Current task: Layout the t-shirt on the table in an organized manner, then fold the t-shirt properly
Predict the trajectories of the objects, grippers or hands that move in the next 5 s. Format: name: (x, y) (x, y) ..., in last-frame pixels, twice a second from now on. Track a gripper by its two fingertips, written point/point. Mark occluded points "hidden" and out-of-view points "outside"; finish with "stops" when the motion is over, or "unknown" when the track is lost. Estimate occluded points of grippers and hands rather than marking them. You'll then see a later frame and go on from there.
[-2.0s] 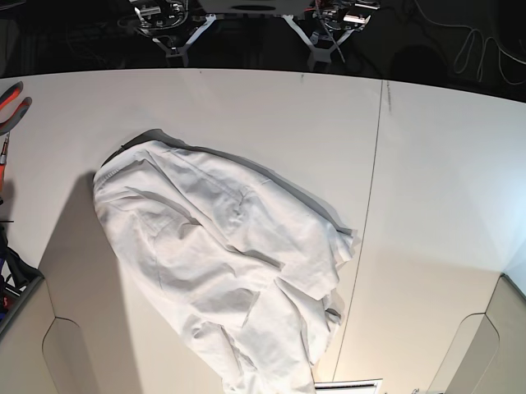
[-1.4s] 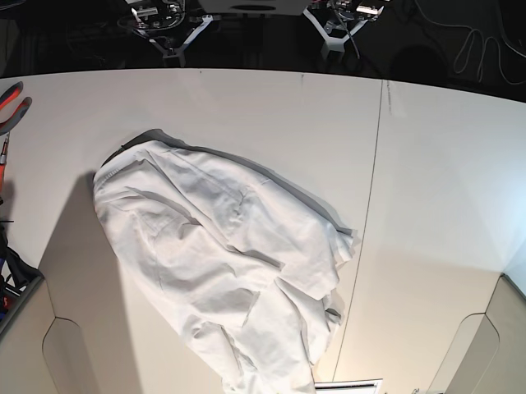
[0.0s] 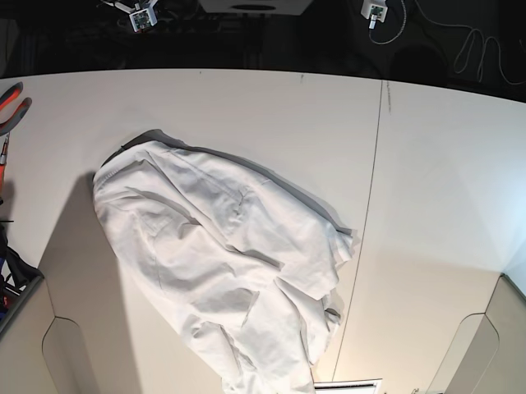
white t-shirt: (228, 258) (228, 258) (228, 258) (228, 258) (228, 258) (227, 259) (224, 250) (211, 216) stops
robot's left gripper: outside outside (417, 128)/(416, 128) (400, 145)/(388, 138) (406, 150)/(394, 143) (406, 165)/(394, 159) (406, 168)/(394, 162) (406, 174)/(395, 168) (409, 206)/(397, 201) (410, 254)/(398, 251) (376, 249)/(365, 246)
robot's right gripper: (156, 10)/(156, 10) (156, 33)/(156, 33) (143, 144)/(143, 144) (243, 176)/(210, 197) (262, 207)/(233, 228) (242, 214)/(240, 216) (237, 204)/(235, 205) (199, 105)/(180, 119) (196, 167)/(161, 185) (229, 179)/(200, 191) (228, 218)/(199, 234)

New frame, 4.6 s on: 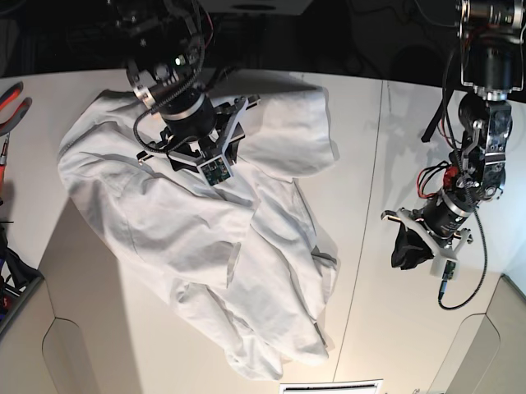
white t-shirt: (208, 213) (208, 213) (208, 213) (208, 213) (208, 214) (207, 214) (207, 215) (207, 215) (206, 214) (202, 218) (199, 221)
robot's left gripper: (403, 262)/(392, 259) (376, 251)/(366, 249) stops
robot's right gripper: (226, 166)/(207, 175) (233, 213)/(206, 231) (257, 200)/(236, 223) (247, 202)/(225, 224) (236, 201)/(214, 221) (220, 221)/(220, 222) (223, 220)/(208, 232) (223, 237)/(208, 248) (179, 287)/(178, 288) (30, 319)/(29, 319) (70, 330)/(45, 326)

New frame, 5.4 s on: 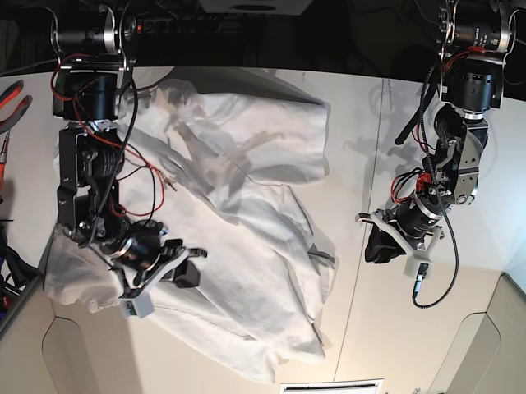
white t-shirt: (196, 224) (193, 226) (187, 228) (189, 229) (203, 234) (217, 239) (211, 234) (211, 234) (210, 234) (210, 234) (206, 233)
robot's left gripper: (378, 258)/(367, 256) (368, 279)/(358, 278) (331, 261)/(312, 258) (323, 265)/(321, 265) (376, 326)/(374, 325) (441, 282)/(426, 275) (429, 286)/(414, 280) (400, 261)/(387, 265) (374, 271)/(362, 277) (373, 271)/(362, 273) (377, 263)/(362, 264)
robot's right gripper: (182, 288)/(182, 288) (214, 180)/(214, 181) (191, 180)/(191, 180) (191, 180)/(191, 180) (192, 180)/(191, 180) (158, 176)/(158, 176) (164, 193)/(164, 193) (194, 200)/(190, 202) (169, 187)/(165, 188) stops

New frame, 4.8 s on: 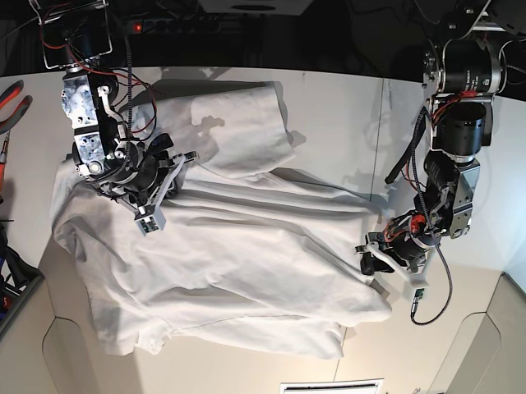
white t-shirt: (210, 234) (200, 231) (190, 228) (183, 225) (183, 223) (182, 222) (182, 222) (182, 222) (183, 222) (189, 225) (237, 245)
robot's left gripper: (384, 267)/(365, 269) (360, 270)/(359, 270) (263, 272)/(262, 271) (205, 265)/(192, 253) (306, 289)/(284, 280) (290, 271)/(269, 264) (282, 272)/(260, 262) (269, 261)/(248, 250) (263, 264)/(261, 263) (324, 295)/(322, 293) (423, 322)/(420, 322)

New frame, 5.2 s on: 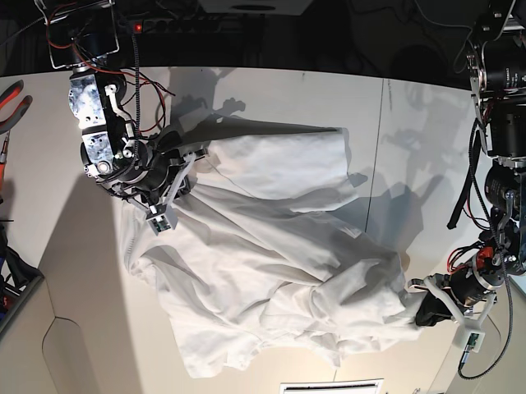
white t-shirt: (257, 254) (258, 250) (263, 250) (263, 249) (266, 246) (266, 239) (260, 229) (256, 217) (253, 203) (251, 189) (251, 189)
robot's left gripper: (426, 321)/(423, 320) (425, 296)/(423, 296) (432, 289)/(430, 289) (447, 290)/(441, 289) (490, 244)/(489, 244) (513, 233)/(494, 228) (459, 247)/(449, 245) (436, 216)/(434, 216) (439, 186)/(438, 185) (466, 214)/(465, 214) (410, 308)/(399, 306)
robot's right gripper: (174, 186)/(170, 187) (192, 221)/(192, 221) (183, 181)/(182, 181) (160, 183)/(160, 183) (160, 181)/(159, 181) (158, 180)/(158, 180) (175, 240)/(174, 240) (178, 202)/(178, 202) (176, 171)/(175, 171) (171, 172)/(170, 172) (208, 235)/(190, 241)

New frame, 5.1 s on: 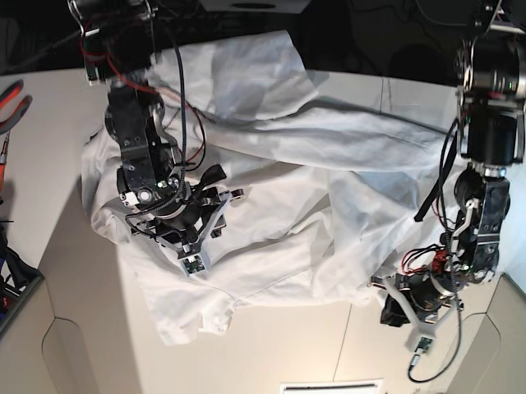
robot's left gripper: (393, 317)/(383, 314) (331, 287)/(322, 282) (344, 297)/(331, 289) (343, 280)/(328, 271) (372, 297)/(371, 296) (462, 316)/(461, 315) (478, 312)/(468, 308) (451, 306)/(440, 302) (403, 301)/(392, 298) (408, 291)/(398, 295) (396, 283)/(396, 283)
robot's right gripper: (210, 232)/(193, 238) (206, 202)/(191, 207) (206, 202)/(191, 207) (206, 202)/(191, 207) (205, 202)/(190, 206) (200, 199)/(185, 203) (180, 274)/(166, 277) (146, 280)/(145, 280) (101, 244)/(101, 244) stops

